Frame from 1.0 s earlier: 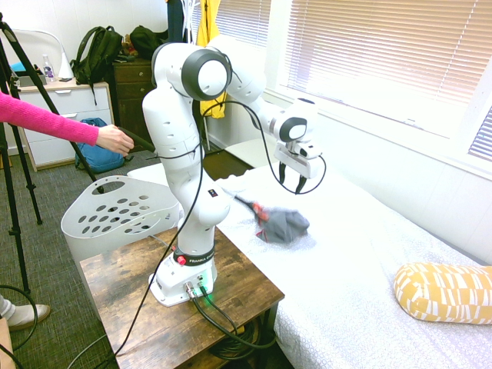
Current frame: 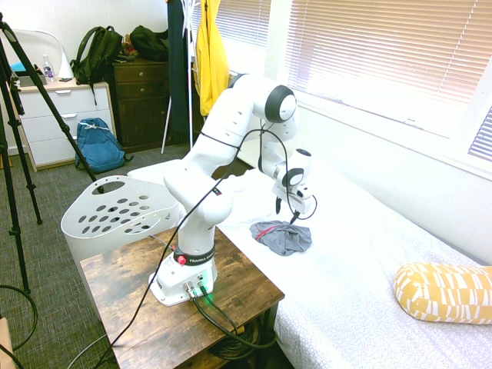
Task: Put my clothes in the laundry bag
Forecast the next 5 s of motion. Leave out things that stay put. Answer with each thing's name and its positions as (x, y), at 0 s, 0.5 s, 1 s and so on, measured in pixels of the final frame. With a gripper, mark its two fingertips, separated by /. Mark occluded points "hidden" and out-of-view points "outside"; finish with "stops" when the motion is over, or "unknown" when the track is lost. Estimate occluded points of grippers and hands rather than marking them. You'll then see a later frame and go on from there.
gray garment with red trim: (281, 238) (281, 238) (281, 238) (282, 238) (282, 238) (283, 237) (285, 229) (283, 213) (252, 197) (221, 180) (167, 178)
gripper: (291, 222)/(278, 212) (295, 237)/(284, 227) (290, 241)/(279, 232) (290, 244)/(281, 235) (289, 242)/(284, 238) (289, 239)/(288, 238) (291, 218)/(290, 217) (294, 191)/(293, 190) (283, 173)/(282, 172) (237, 151)/(236, 151) (165, 153)/(163, 153)

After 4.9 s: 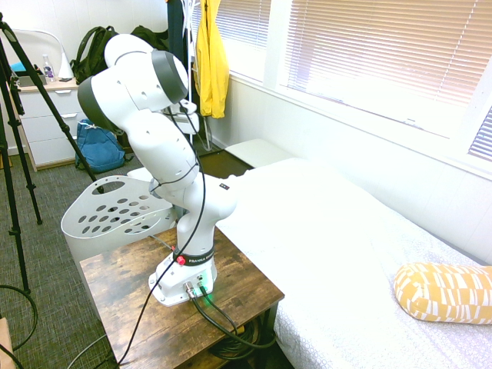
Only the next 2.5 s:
gray garment with red trim: (171, 175) (138, 197) (125, 208) hidden hidden hidden
gripper: (174, 153)/(173, 153) (123, 169)/(122, 169) (111, 181)/(109, 181) (117, 199)/(112, 199) (127, 207)/(116, 205) (186, 177)/(169, 176)

